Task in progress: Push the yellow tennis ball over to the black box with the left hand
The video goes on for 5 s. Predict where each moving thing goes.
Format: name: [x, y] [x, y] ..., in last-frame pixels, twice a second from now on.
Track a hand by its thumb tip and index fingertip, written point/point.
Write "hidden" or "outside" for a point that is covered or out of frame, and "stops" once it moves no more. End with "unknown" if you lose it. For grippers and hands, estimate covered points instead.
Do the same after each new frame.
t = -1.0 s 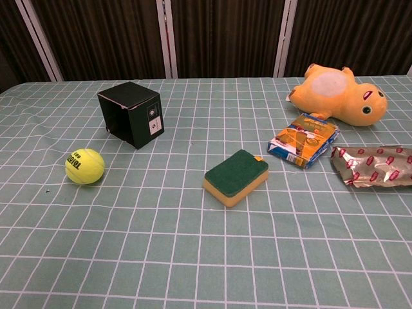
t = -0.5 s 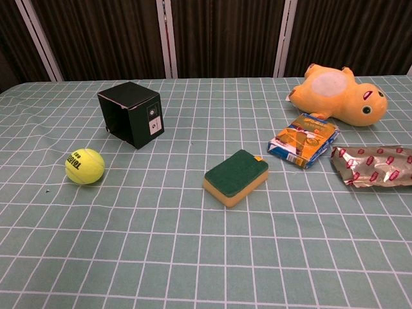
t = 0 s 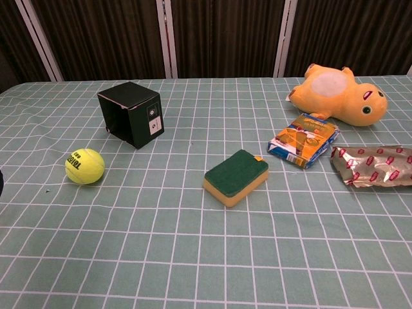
yellow tennis ball: [85, 166] [85, 166] [88, 163] [93, 156] [100, 149] [106, 143] [114, 138] [123, 130] [135, 119] stops
left robot hand: outside [57, 214]/[62, 202] [74, 208]/[79, 197] [82, 202]/[88, 191] [87, 193]/[95, 182] [87, 184]/[98, 172] [90, 182]/[108, 163] [96, 177]/[120, 150] [100, 169]/[127, 136] [103, 165]/[130, 126] [106, 164]/[133, 123]

